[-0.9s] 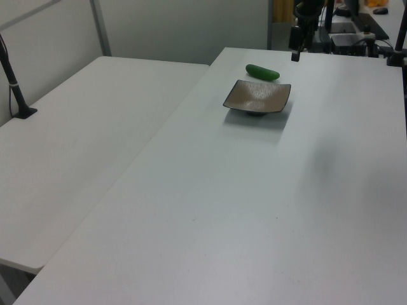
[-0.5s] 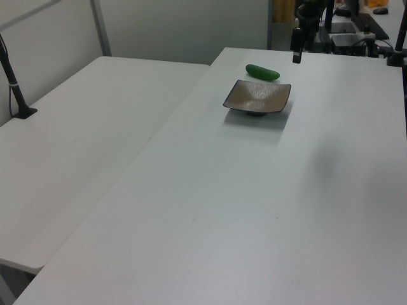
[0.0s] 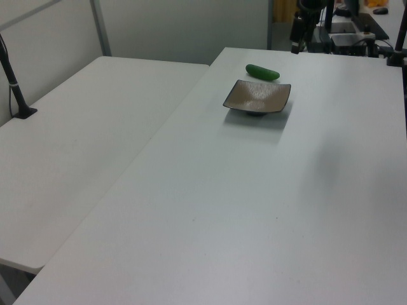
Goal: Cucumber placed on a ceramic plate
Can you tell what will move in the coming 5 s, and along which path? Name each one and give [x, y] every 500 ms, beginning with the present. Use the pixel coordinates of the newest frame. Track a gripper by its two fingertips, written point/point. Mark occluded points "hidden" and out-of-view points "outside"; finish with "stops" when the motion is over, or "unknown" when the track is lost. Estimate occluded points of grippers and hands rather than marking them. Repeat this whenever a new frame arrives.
green cucumber: [262, 72] [262, 72] [262, 72] [262, 72] [262, 72] [262, 72] [262, 65] [259, 51] [260, 60] [263, 82] [264, 100]
gripper: [306, 42]/[294, 53] [306, 26]/[290, 35] [293, 40]/[278, 49] [279, 51]/[264, 61] [277, 64]/[262, 73] [271, 73]/[263, 79] [268, 69]/[262, 73] [265, 47]/[259, 51] [267, 58]/[261, 62] [270, 77]/[264, 82] [272, 78]/[264, 87]

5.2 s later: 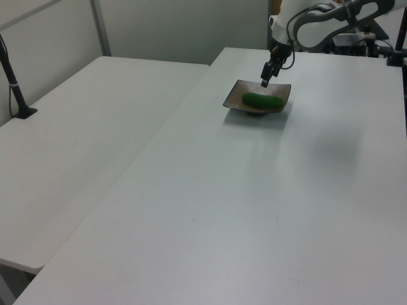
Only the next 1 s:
gripper: [273, 76]/[263, 86] [297, 66]/[287, 80] [311, 49]/[300, 59]

